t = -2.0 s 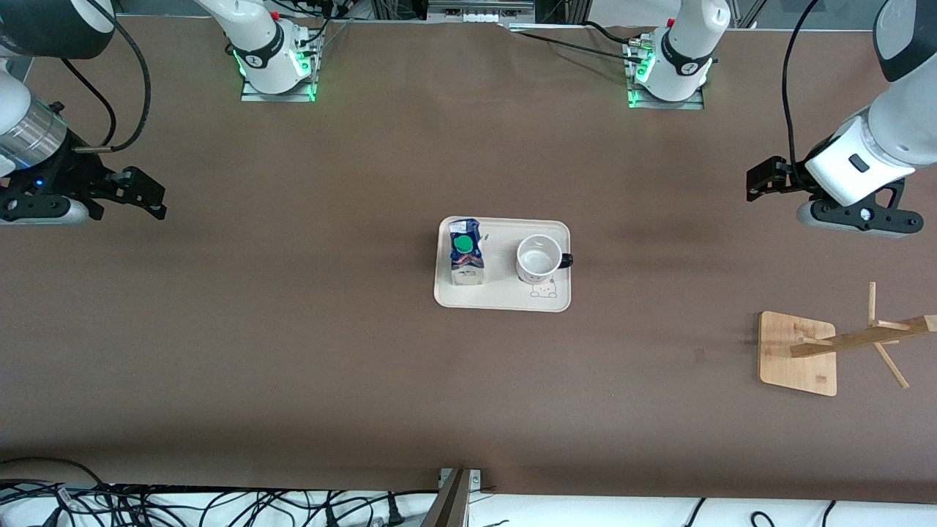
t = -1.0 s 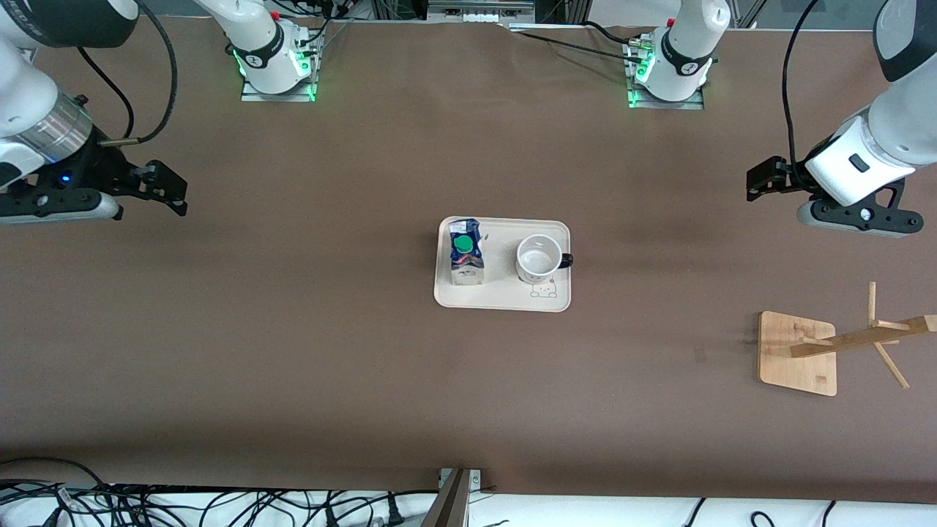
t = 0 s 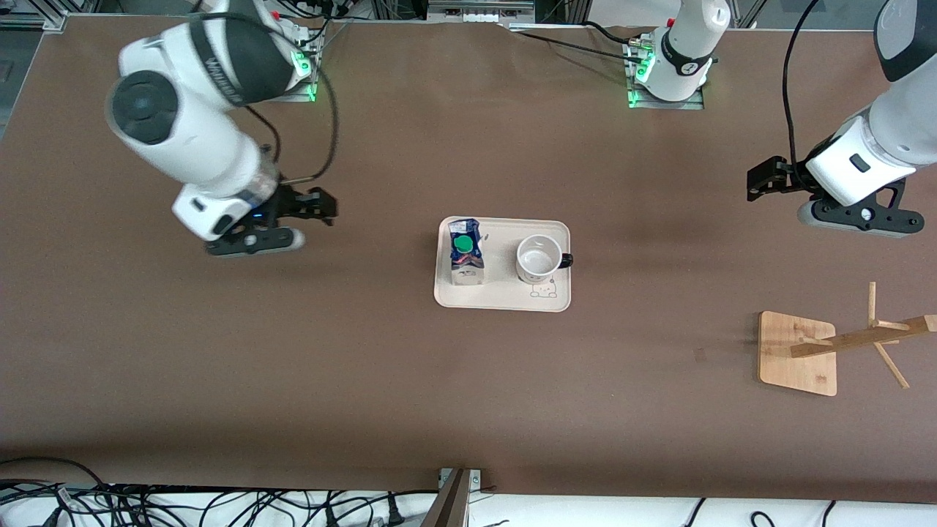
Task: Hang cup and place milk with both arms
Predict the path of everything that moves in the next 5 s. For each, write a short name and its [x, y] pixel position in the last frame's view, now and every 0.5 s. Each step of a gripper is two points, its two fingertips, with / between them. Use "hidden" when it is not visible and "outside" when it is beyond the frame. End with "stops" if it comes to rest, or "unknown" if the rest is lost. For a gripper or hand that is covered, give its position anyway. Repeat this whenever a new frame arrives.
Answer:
blue and white milk carton: [466, 252] [466, 252] [466, 252] [466, 252] [465, 252] [456, 257] [361, 271] [266, 285] [235, 282] [235, 275] [230, 272]
robot's left gripper: [751, 196]/[808, 204] [751, 196]/[808, 204] [751, 196]/[808, 204] [751, 196]/[808, 204] [751, 196]/[808, 204] [751, 195]/[807, 203] [748, 194]/[805, 202] [731, 163]/[787, 174] [717, 163]/[772, 157] [692, 216]/[738, 198] [608, 286]/[635, 250]
robot's right gripper: [281, 227]/[330, 222] [389, 233]/[437, 232] [430, 239]/[475, 237] [445, 241]/[488, 238] [454, 245]/[482, 243] [453, 247]/[470, 246] [356, 271]/[375, 269] [226, 292]/[243, 287] [213, 282]/[228, 278] [213, 274]/[230, 270] [200, 277]/[227, 271]

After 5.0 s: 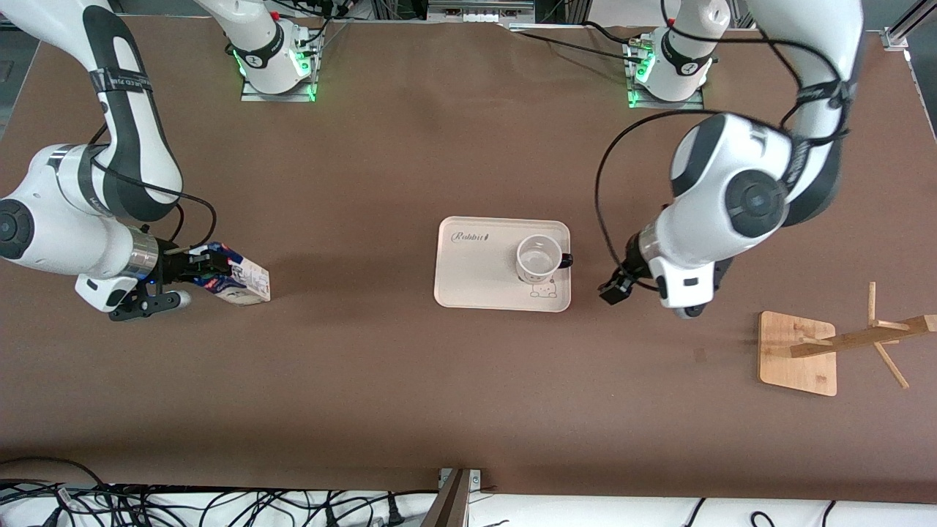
white smiley cup with black handle: [540, 259] [540, 259] [540, 259] [540, 259] [540, 259] [554, 262] [614, 262] [724, 293] [813, 306] [854, 298] [863, 291]
robot's left gripper: [604, 289]/[629, 251] [570, 300]/[574, 257] [552, 306]/[550, 266] [541, 300]/[539, 266] [537, 285]/[536, 280] [534, 286]/[534, 284] [610, 285]/[611, 282] [710, 310]/[713, 309] [810, 306]/[813, 306] [827, 296]/[830, 295] [839, 286]/[842, 286]
robot's right gripper: [198, 278]/[227, 271] [168, 285]/[212, 275] [110, 236]/[163, 227] [93, 206]/[149, 199] [88, 211]/[146, 204] [74, 216]/[134, 209] [73, 218]/[134, 211] stops

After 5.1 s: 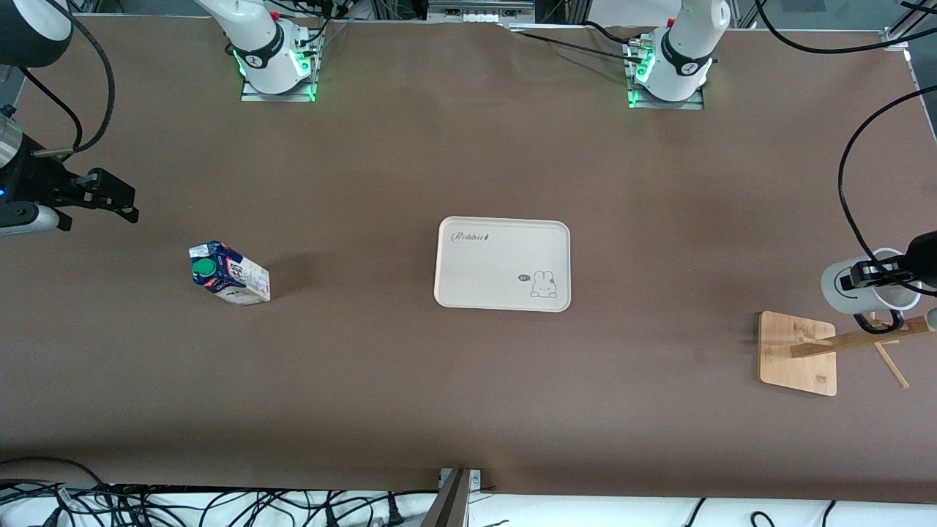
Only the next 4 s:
white smiley cup with black handle: [865, 290] [862, 300] [858, 327] [859, 340] [858, 324] stops
robot's left gripper: [844, 284]/[847, 284] [844, 283]/[851, 282] [830, 283]/[869, 282] [810, 283]/[866, 286] [834, 268]/[896, 271] [843, 252]/[907, 255] [837, 208]/[900, 205] [832, 195]/[895, 190] [822, 197]/[882, 193]

